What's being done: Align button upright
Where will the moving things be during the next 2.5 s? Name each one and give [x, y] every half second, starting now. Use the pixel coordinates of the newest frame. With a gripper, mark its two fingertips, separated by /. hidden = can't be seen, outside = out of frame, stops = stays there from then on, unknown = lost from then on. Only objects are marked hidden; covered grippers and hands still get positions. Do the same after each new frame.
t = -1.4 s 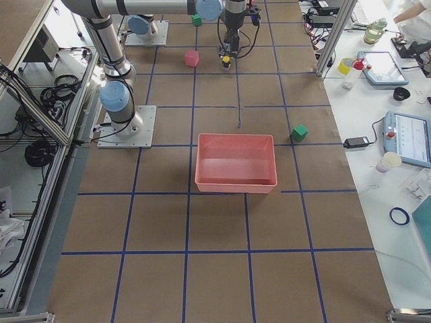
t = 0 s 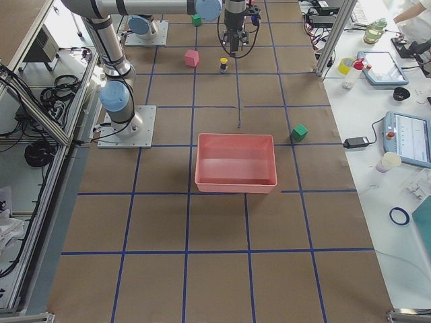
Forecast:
robot's left gripper: [229, 45]/[245, 46] [239, 25]/[254, 24] [238, 12]/[248, 15] outside/[241, 1] outside outside

